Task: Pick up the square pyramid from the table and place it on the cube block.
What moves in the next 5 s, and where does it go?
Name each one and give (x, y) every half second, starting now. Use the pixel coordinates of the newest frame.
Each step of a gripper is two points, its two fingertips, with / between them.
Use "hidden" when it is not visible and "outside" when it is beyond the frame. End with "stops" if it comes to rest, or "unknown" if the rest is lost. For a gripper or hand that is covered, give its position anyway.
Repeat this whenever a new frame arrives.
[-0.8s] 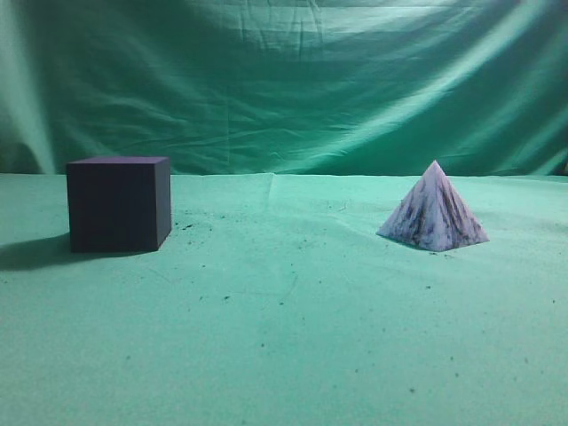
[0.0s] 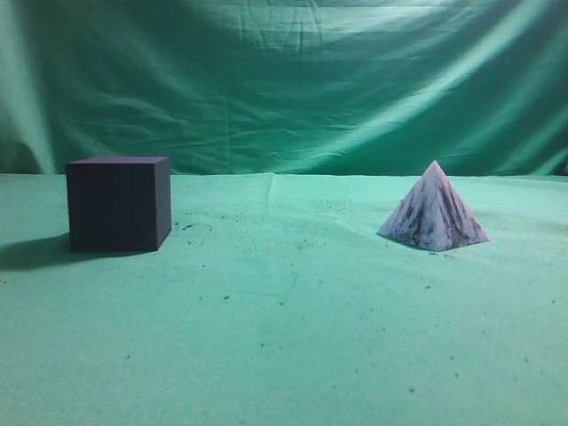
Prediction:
marbled square pyramid: (433, 213) (433, 213) (433, 213) (433, 213) (433, 213) (433, 213) (433, 213) (425, 212) (406, 120) (299, 123) (191, 126)
black robot gripper: outside outside outside outside outside outside (396, 248)/(490, 234) (403, 242)/(470, 233) (382, 146)/(446, 142) (277, 137)/(335, 134) (172, 128)/(224, 127)

